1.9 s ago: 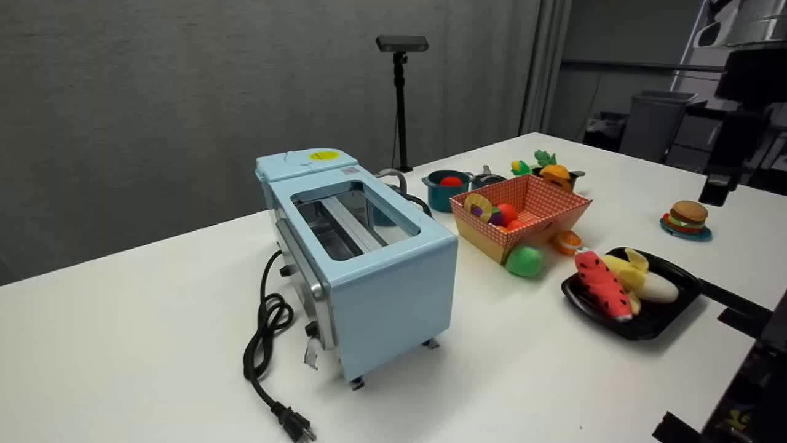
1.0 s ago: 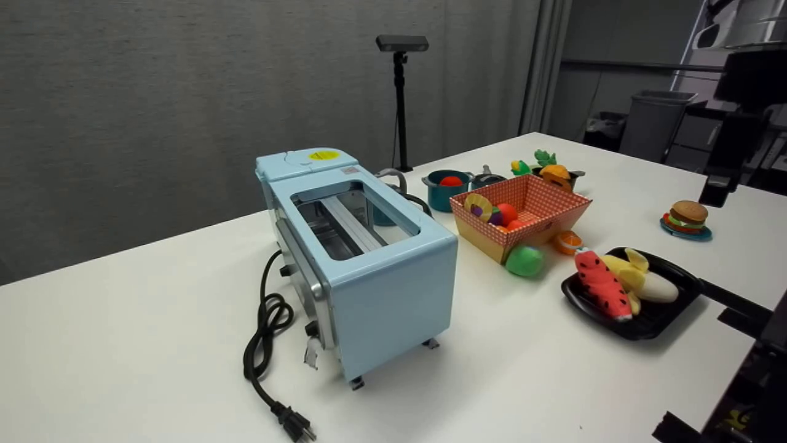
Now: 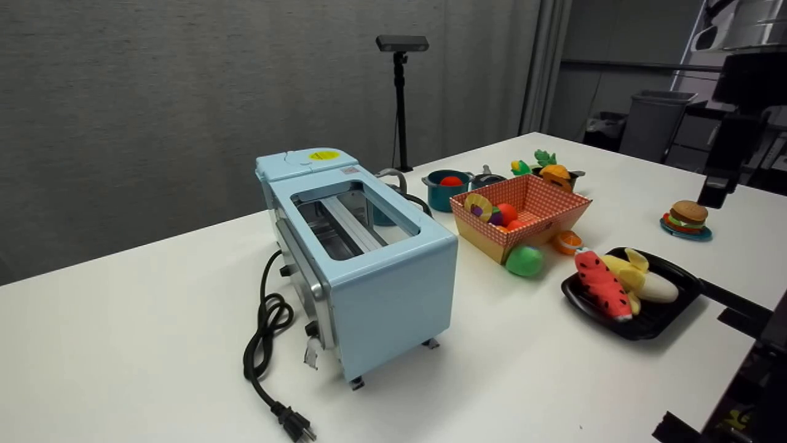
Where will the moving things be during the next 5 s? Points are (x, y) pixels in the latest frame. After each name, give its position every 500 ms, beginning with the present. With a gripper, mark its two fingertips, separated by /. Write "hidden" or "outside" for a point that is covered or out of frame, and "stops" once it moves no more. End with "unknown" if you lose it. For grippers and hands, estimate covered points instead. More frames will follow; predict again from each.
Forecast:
gripper: (722, 190)/(710, 205) (694, 186)/(675, 199) (675, 165)/(647, 170) (647, 144)/(616, 146) (608, 139)/(578, 140) (593, 143)/(563, 145) (569, 155)/(541, 157) (557, 147)/(529, 149) (562, 139)/(534, 139) (565, 141)/(537, 141) (562, 147)/(535, 146)

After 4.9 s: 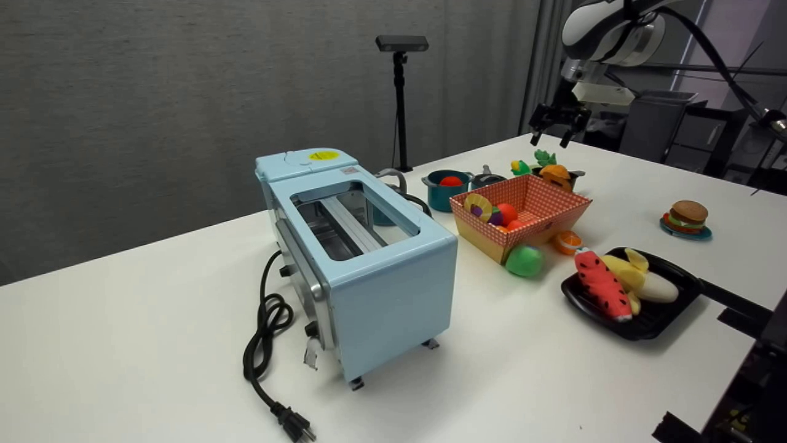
plush pineapple toy: (552, 174) (552, 174) (552, 174) (552, 174) (552, 174) (552, 174) (552, 174) (551, 172) (549, 169) (548, 166) (552, 145)
gripper: (563, 146)/(536, 145) (558, 151)/(531, 149) (565, 151)/(537, 148) (573, 153)/(546, 149) (570, 163)/(542, 159) (566, 167)/(539, 164) (564, 171)/(537, 168) (557, 176)/(539, 173) (549, 178)/(543, 177) (548, 171)/(544, 171) (555, 143)/(550, 142)

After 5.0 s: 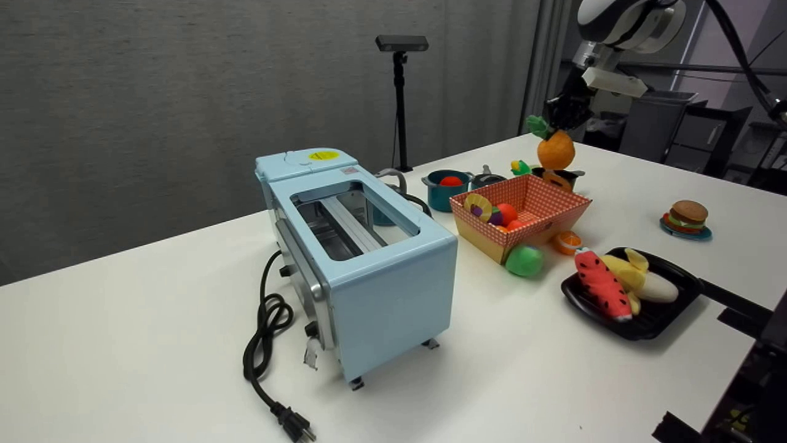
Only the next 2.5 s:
plush pineapple toy: (552, 145) (562, 128) (551, 134) (536, 143) (531, 167) (522, 197)
gripper: (555, 143)/(550, 142) (564, 124)/(560, 123) (549, 129)/(545, 129) (530, 141)/(526, 141) (543, 140)/(525, 140) (561, 134)/(531, 134)

